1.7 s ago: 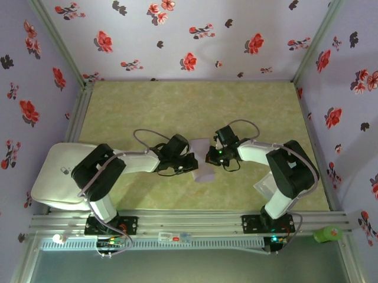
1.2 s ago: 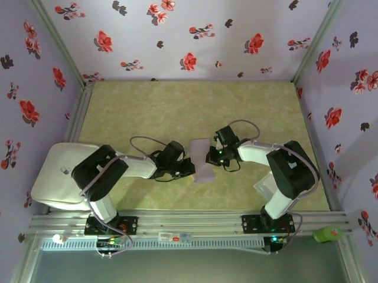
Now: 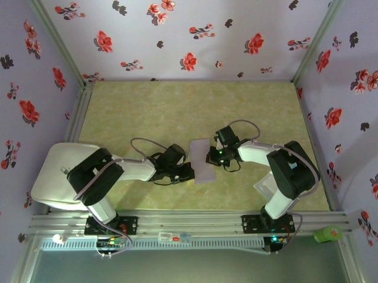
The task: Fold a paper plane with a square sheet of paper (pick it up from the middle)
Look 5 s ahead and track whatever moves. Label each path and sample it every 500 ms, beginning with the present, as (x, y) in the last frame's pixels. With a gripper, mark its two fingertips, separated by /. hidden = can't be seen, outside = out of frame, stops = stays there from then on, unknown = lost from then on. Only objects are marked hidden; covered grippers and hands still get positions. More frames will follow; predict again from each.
robot's left gripper: (194, 177)/(195, 177) (198, 174)/(199, 174) (196, 180)/(196, 180) (192, 183)/(193, 183) (194, 152)/(195, 152) (195, 155)/(196, 154) (193, 156)/(194, 155) (195, 147)/(196, 147) (193, 150)/(194, 150) (194, 145)/(194, 145) (192, 146)/(192, 146)

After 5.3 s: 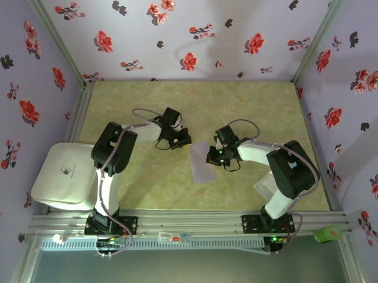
robot's left gripper: (190, 143)/(190, 143) (187, 140)/(187, 140) (197, 141)/(197, 141) (201, 168)/(201, 168) (197, 177)/(198, 177) (194, 180)/(196, 179) (189, 160)/(190, 160) (200, 146)/(201, 146) stops
robot's right gripper: (209, 162)/(209, 162) (209, 162)/(209, 162) (210, 162)/(210, 162) (210, 162)/(210, 162) (211, 162)/(211, 162) (211, 162)/(211, 162) (210, 155)/(214, 156) (227, 164)/(230, 167) (220, 166)/(224, 170) (216, 172)/(222, 177) (209, 162)/(214, 167)

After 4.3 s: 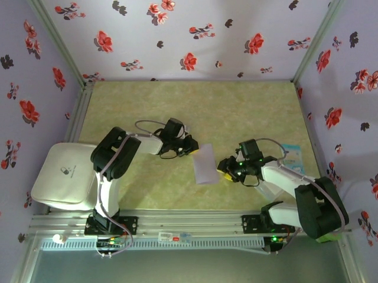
folded lilac paper sheet: (206, 164) (205, 162) (205, 160) (204, 158) (203, 157) (202, 156) (202, 155) stops
robot's left gripper: (198, 149)/(199, 149) (198, 149)/(199, 148) (201, 145)/(202, 144) (199, 144)/(201, 143) (199, 143)/(203, 141) (195, 140)/(201, 138) (193, 147)/(198, 147) (195, 148)/(198, 148) (194, 154)/(196, 153) stops
robot's right gripper: (218, 170)/(224, 175) (211, 168)/(215, 173) (209, 161)/(213, 166) (210, 161)/(215, 166) (209, 158)/(213, 163) (208, 156)/(212, 161) (208, 154)/(211, 158) (208, 156)/(211, 159) (207, 155)/(210, 159) (206, 153)/(209, 157) (206, 154)/(207, 156)

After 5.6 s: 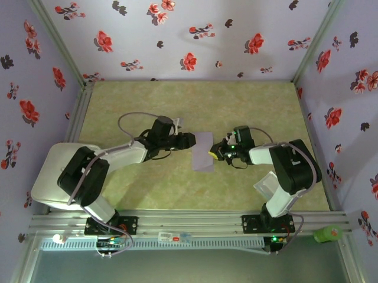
robot's left gripper: (189, 142)/(196, 140) (205, 159)/(212, 166) (205, 161)/(213, 171) (206, 161)/(211, 168) (207, 164)/(207, 164) (205, 158)/(205, 158) (208, 162)/(209, 162) (209, 163)/(209, 163) (206, 162)/(206, 162) (202, 162)/(202, 162) (200, 160)/(200, 160)
robot's right gripper: (209, 152)/(209, 152) (209, 151)/(209, 152) (209, 151)/(209, 152) (209, 151)/(209, 152) (208, 151)/(209, 152) (216, 149)/(222, 154) (220, 161)/(221, 162) (213, 168)/(213, 169) (216, 170)/(216, 170) stops

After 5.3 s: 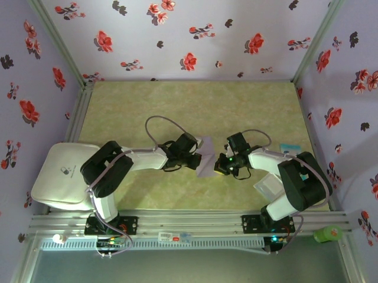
robot's right gripper: (216, 170)/(216, 170) (216, 170)/(216, 170) (216, 170)/(216, 170) (216, 170)/(216, 170) (215, 170)/(216, 170) (209, 158)/(209, 158) (203, 158)/(203, 158) (204, 161)/(204, 161) (207, 158)/(207, 158) (212, 157)/(212, 157) (212, 152)/(212, 152)

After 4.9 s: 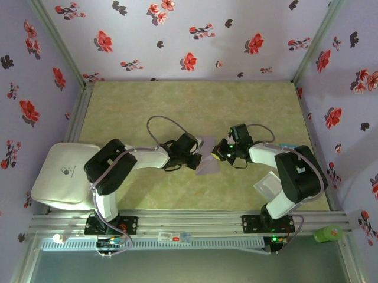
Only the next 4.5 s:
robot's left gripper: (198, 160)/(198, 161) (198, 160)/(198, 160) (198, 160)/(199, 160) (198, 160)/(199, 160) (198, 160)/(199, 161) (194, 154)/(196, 154) (205, 168)/(205, 168) (206, 168)/(207, 168) (204, 171)/(204, 171) (200, 176)/(201, 176)
robot's right gripper: (213, 154)/(213, 154) (214, 155)/(214, 155) (210, 157)/(210, 157) stops

